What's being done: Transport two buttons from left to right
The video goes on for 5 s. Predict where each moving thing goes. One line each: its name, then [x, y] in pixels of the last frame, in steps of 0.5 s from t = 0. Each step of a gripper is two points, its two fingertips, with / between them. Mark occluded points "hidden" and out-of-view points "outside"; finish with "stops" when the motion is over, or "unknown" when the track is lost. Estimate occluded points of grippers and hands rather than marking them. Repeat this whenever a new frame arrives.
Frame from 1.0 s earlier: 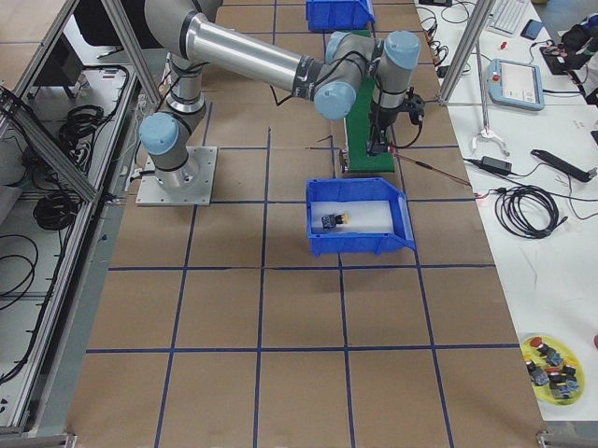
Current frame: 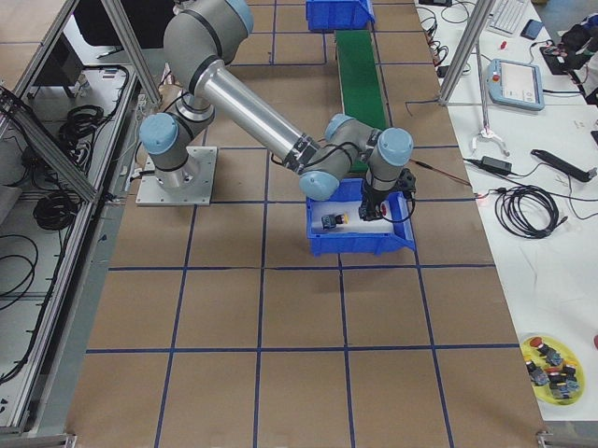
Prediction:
robot's right gripper: [364, 208]/[367, 219] [364, 216]/[366, 227] [364, 214]/[366, 224] [370, 204]/[376, 226] [381, 183]/[390, 206] [359, 117]/[370, 140] [332, 83]/[334, 106] [323, 59]/[323, 80] [321, 58]/[319, 78] stops

